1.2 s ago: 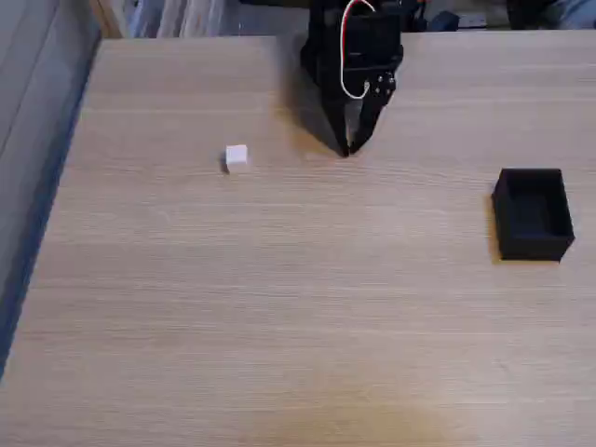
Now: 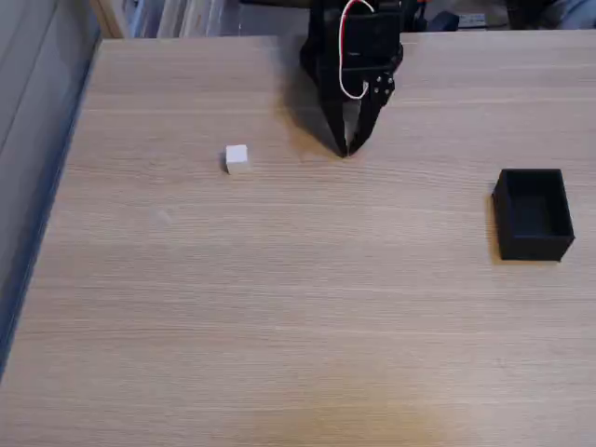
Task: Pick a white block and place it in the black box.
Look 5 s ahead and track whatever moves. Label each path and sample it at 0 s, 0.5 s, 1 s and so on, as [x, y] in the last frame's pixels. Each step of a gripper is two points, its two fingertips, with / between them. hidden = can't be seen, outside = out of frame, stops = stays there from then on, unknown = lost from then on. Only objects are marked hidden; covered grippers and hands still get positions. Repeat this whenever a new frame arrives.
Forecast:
gripper: [349, 153]/[349, 153] [346, 153]/[346, 153] [343, 148]/[343, 148] [322, 128]/[322, 129] [262, 120]/[291, 127] [234, 127]/[271, 138] [214, 136]/[250, 148] [213, 143]/[249, 155] [214, 159]/[250, 169] [214, 162]/[250, 172] [214, 162]/[236, 168]

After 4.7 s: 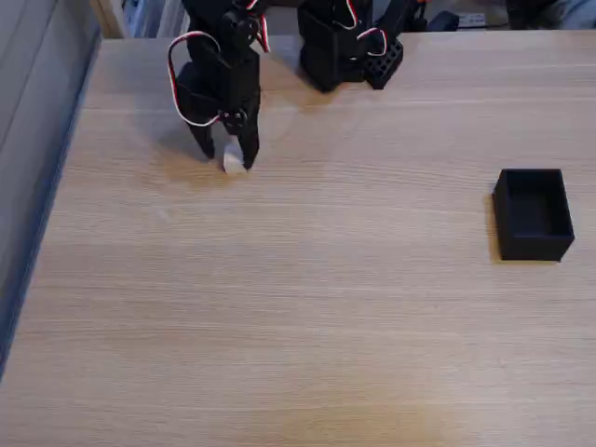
white block: [235, 159] [225, 157] [231, 162] [323, 173] [424, 163] [522, 148] [540, 173] [537, 207] [535, 221] stops
gripper: [214, 162]/[246, 171] [215, 162]/[231, 166] [217, 164]/[232, 168] [309, 180]/[326, 180] [434, 168]/[450, 162] [525, 150]/[541, 143] [537, 178]/[553, 172] [540, 180]/[566, 171] [436, 167]/[436, 167] [373, 153]/[373, 153] [353, 153]/[353, 153]

